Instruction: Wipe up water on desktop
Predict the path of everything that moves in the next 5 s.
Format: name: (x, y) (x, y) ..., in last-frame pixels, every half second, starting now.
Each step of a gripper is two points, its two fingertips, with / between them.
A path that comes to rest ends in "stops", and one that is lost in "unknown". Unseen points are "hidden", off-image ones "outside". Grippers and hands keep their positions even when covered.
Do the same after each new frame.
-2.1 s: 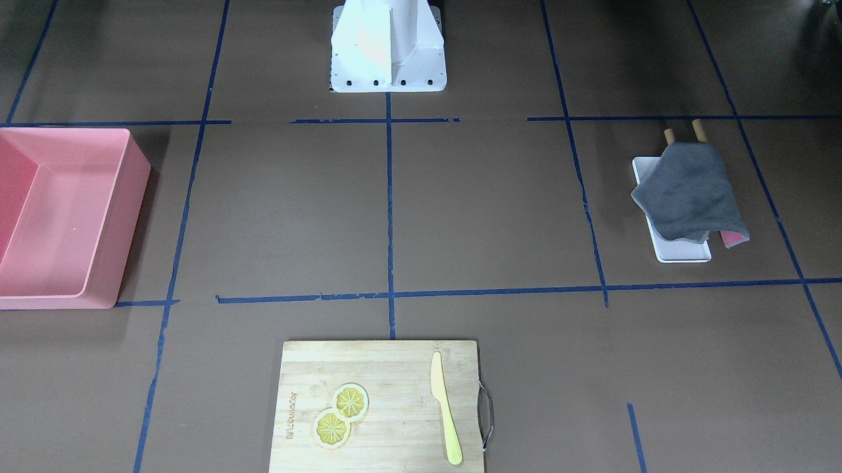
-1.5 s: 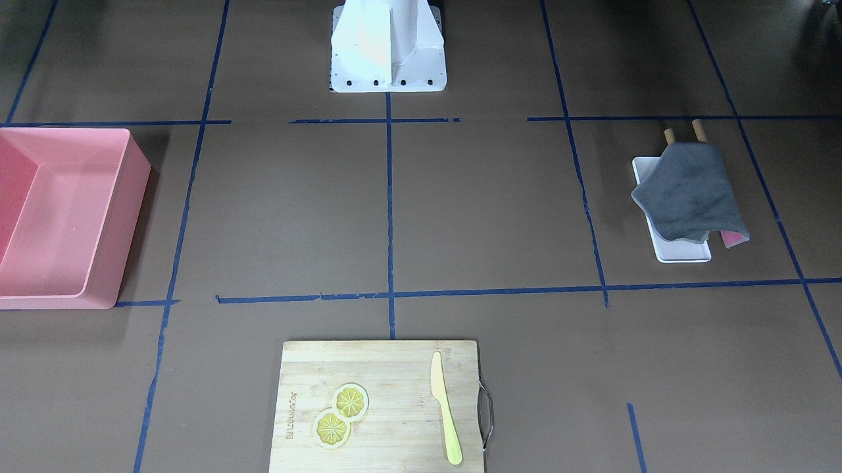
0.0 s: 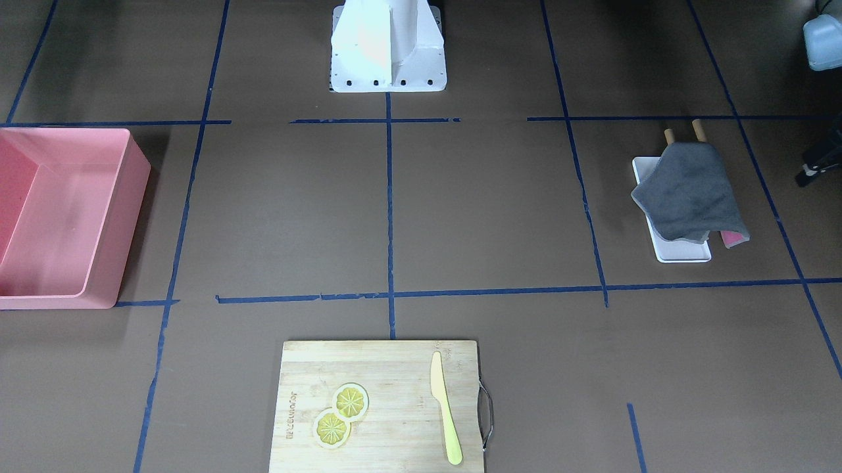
grey cloth: (689, 193) (689, 193) (689, 193) (691, 193) (693, 193) (695, 193) (666, 195) (625, 198) (583, 200) (526, 203) (475, 196)
robot's left gripper: outside/(798, 185) (780, 195)/(736, 190) (758, 194)/(716, 189) (738, 196)/(721, 194) (729, 194)/(728, 194) (726, 189)/(725, 189) (707, 172)/(706, 172) (680, 172)/(680, 172) (617, 172)/(616, 172) (542, 175)/(542, 176) (491, 165)/(491, 166)
robot's right gripper: outside outside outside outside outside outside outside (44, 179)/outside (134, 193)/(85, 235) (251, 185)/(210, 230) (334, 168)/(301, 210)

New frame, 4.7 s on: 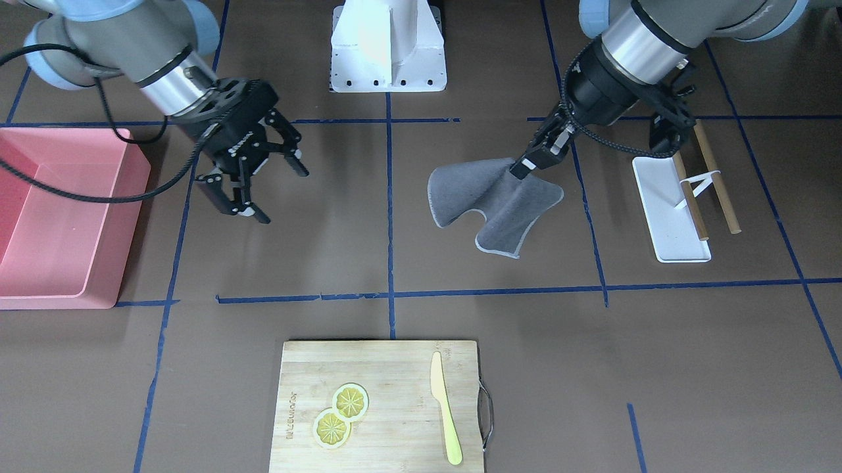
grey cloth: (496, 204) (456, 189) (428, 178) (403, 167) (388, 161) (390, 161) (387, 159) (367, 163) (329, 192) (273, 211) (185, 215)
robot's left gripper: (516, 173)/(515, 174) (470, 157)/(470, 158) (420, 142)/(420, 143) (400, 132)/(400, 132) (391, 123)/(390, 124) (391, 123)/(390, 124) (393, 120)/(390, 125) (431, 118)/(409, 138) (497, 141)/(465, 155) (579, 169)/(533, 173) (705, 190)/(650, 181)
robot's right gripper: (302, 178)/(266, 221) (350, 156)/(319, 198) (364, 144)/(335, 186) (369, 140)/(341, 182) (369, 140)/(342, 181) (366, 157)/(361, 165) (363, 159)/(362, 160) (354, 166)/(353, 167) (326, 186)/(325, 187) (256, 211)/(254, 212) (166, 219)/(164, 220)

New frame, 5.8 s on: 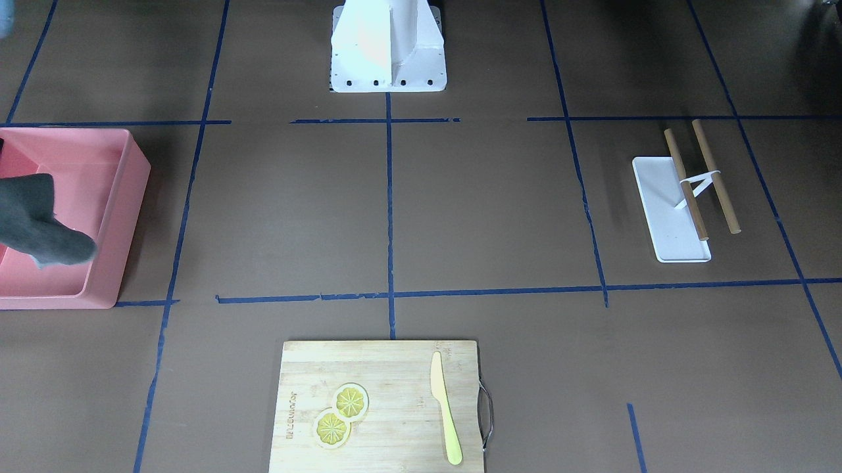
grey cloth: (36, 221) (111, 217) (186, 214) (261, 210) (326, 223) (308, 228) (272, 230) (235, 232) (146, 213) (56, 194) (43, 205)
robot's right gripper: outside (14, 189)/(12, 189) (166, 177)/(164, 178) (249, 180)/(248, 180) (339, 197)/(337, 197) (317, 213)/(316, 213) (203, 218)/(201, 218) (214, 211)/(212, 211) (143, 182)/(141, 182) (9, 163)/(7, 163) outside

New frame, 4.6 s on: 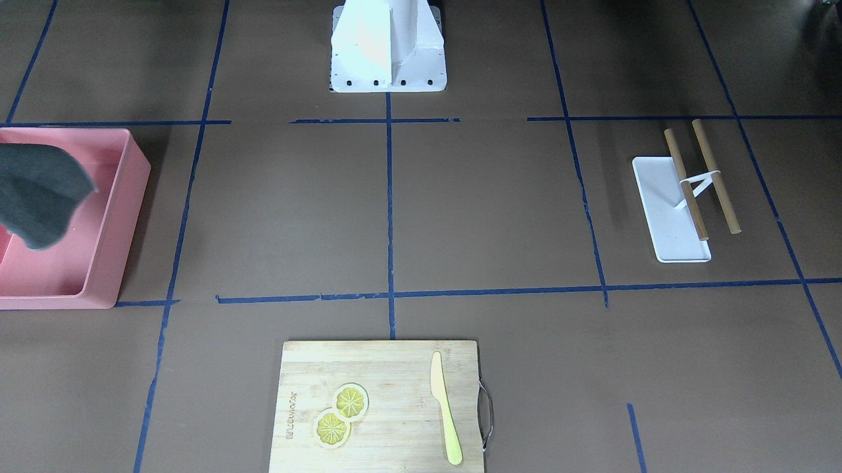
grey cloth: (39, 191) (44, 209) (48, 221) stops

